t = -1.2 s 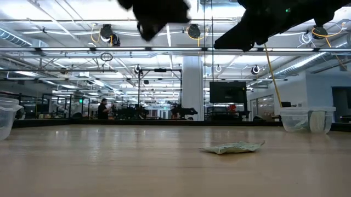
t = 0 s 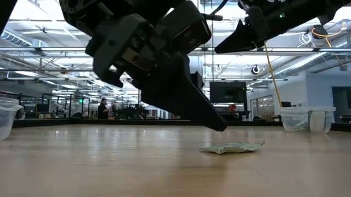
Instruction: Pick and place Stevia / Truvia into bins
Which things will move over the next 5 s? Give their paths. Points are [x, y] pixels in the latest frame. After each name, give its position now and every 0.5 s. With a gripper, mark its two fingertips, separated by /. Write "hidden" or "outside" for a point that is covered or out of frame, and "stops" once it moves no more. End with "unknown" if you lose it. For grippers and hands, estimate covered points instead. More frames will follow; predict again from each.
green sweetener packet: [233, 148] [233, 148] [236, 148] [239, 144] [151, 107] [41, 62] hidden hidden hidden hidden hidden
robot's left gripper: [222, 124]/[219, 123] [224, 120]/[221, 118] [236, 138]/[226, 142] [231, 147]/[226, 151] [180, 126]/[176, 126] [47, 64]/[44, 61] outside outside [19, 74]/[12, 67] [69, 28]/[67, 24] [68, 31]/[65, 26]
robot's right gripper: [218, 51]/[219, 52] [218, 50]/[219, 51] [217, 49]/[219, 51] [218, 50]/[219, 51] [218, 50]/[219, 51] [218, 50]/[219, 52] [220, 55]/[221, 56] [219, 54]/[221, 55] [222, 40]/[223, 42] [262, 32]/[261, 35] [277, 32]/[274, 36]

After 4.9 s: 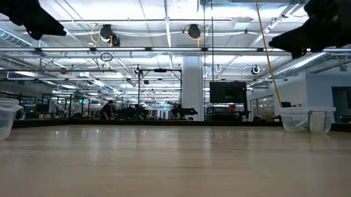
robot's left gripper: [66, 35]/[64, 30] [78, 27]/[74, 21] [89, 27]/[85, 21] [89, 37]/[86, 33] [82, 37]/[78, 33] [86, 44]/[82, 40] stops
robot's right gripper: [273, 40]/[270, 43] [285, 18]/[280, 24] [289, 11]/[283, 16] [287, 27]/[282, 32] [288, 34]/[283, 38] [287, 42]/[281, 46] [287, 46]/[281, 50] [287, 44]/[281, 48] stops

